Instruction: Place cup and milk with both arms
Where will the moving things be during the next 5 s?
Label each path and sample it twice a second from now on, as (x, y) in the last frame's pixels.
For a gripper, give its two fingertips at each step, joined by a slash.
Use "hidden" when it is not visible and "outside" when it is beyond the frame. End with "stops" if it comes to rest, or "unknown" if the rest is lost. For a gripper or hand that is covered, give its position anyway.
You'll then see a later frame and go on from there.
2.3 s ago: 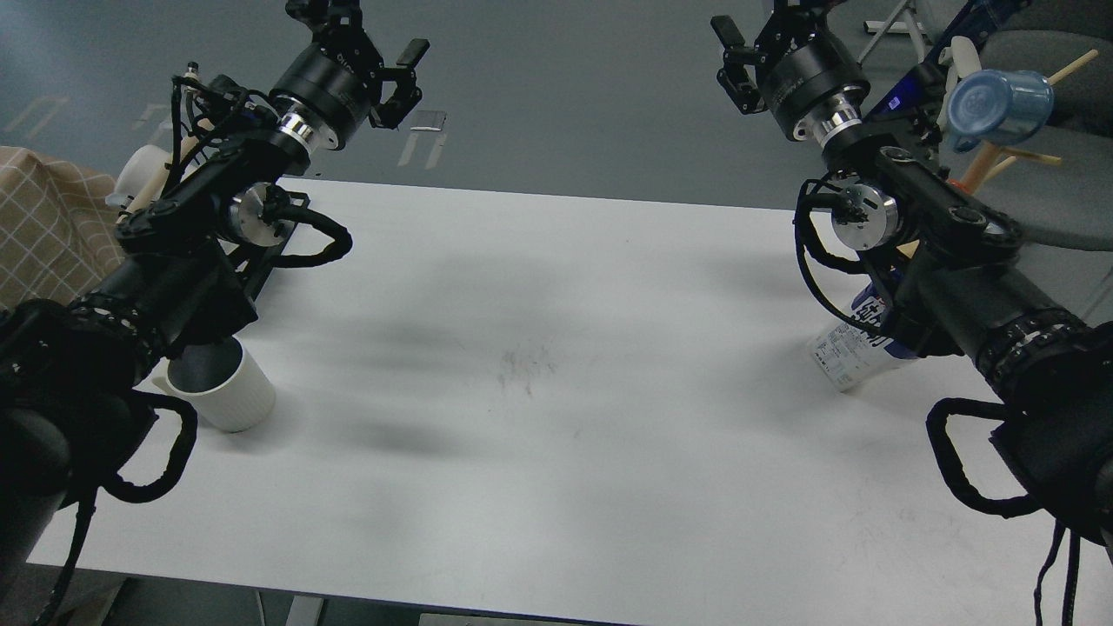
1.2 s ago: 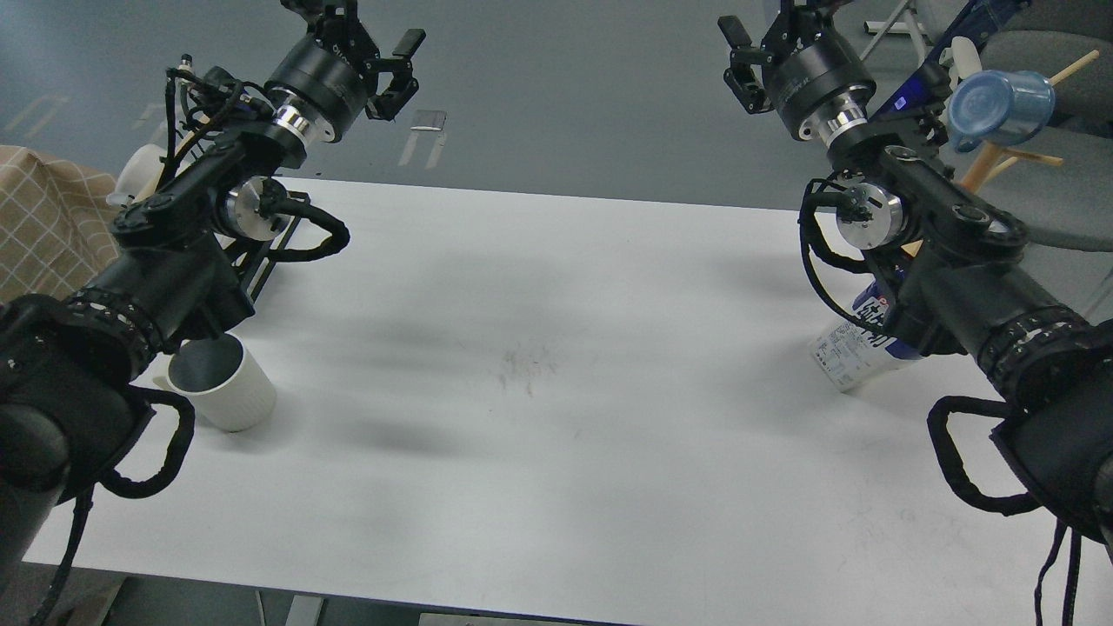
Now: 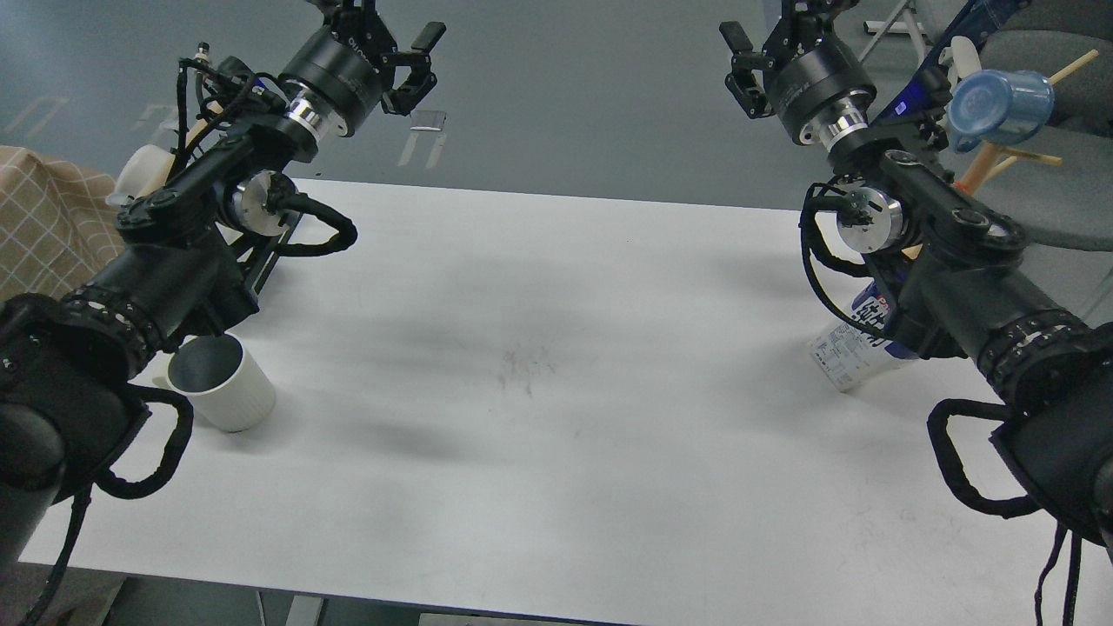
white mug with dark interior: (221, 381) (221, 381) (221, 381) (221, 381) (221, 381) (221, 381) (221, 381) (221, 381) (222, 380) (235, 369) (295, 347)
robot's left gripper: outside/(432, 23) outside/(438, 23) outside/(442, 21) outside (327, 54)/(295, 87) (220, 321)/(160, 292) (200, 341)/(138, 319) (210, 362)/(151, 339) (207, 358)/(182, 348) (202, 344)/(202, 344) (254, 316)/(254, 316)
robot's right gripper: outside/(725, 23) outside/(726, 23) outside/(726, 22) outside/(725, 22) outside/(715, 21) outside/(695, 33) outside/(698, 41) stops

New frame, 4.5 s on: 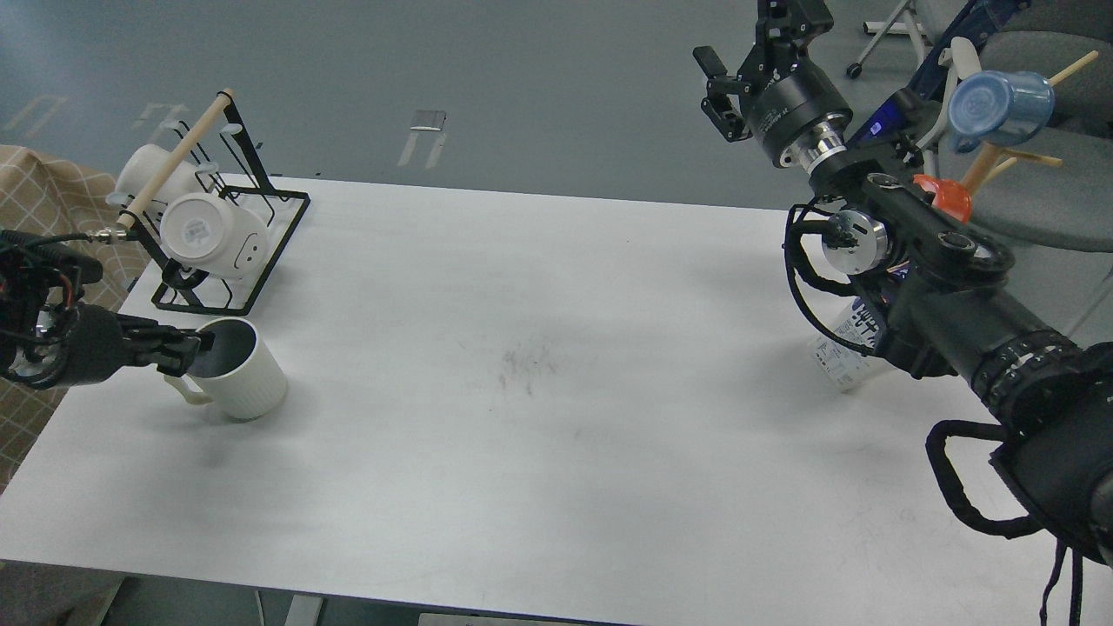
white mug with dark interior: (235, 369) (297, 346) (433, 320) (538, 336) (537, 350) stops
robot's left gripper: (202, 343)/(202, 343) (256, 315)/(256, 315) (436, 280)/(436, 280) (528, 300)/(528, 300) (525, 314)/(525, 314) (533, 311)/(529, 306) (550, 325)/(513, 284) (588, 118)/(537, 117) outside outside outside
robot's right gripper: outside/(699, 49) outside/(704, 42) outside/(705, 5) outside outside/(698, 3) outside/(699, 10) outside/(699, 12) outside outside (1046, 234)/outside (973, 332)/(1038, 300)

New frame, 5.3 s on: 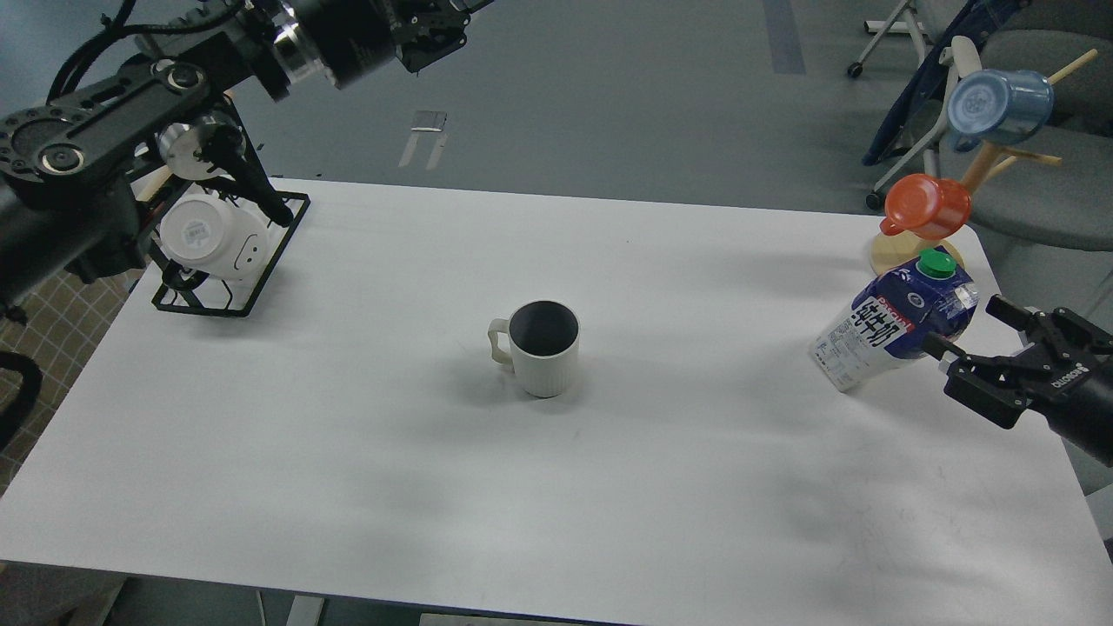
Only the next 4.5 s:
blue and white milk carton with green cap: (890, 322) (890, 322) (862, 310) (793, 279) (704, 279) (653, 284) (639, 290) stops
robot's right gripper: (923, 344)/(982, 313) (906, 332)/(951, 312) (897, 309)/(903, 306) (842, 255)/(848, 252) (715, 264)/(720, 259) (657, 279)/(667, 270) (642, 297)/(665, 274) (640, 305)/(674, 272) (666, 302)/(702, 268) (737, 315)/(773, 279)

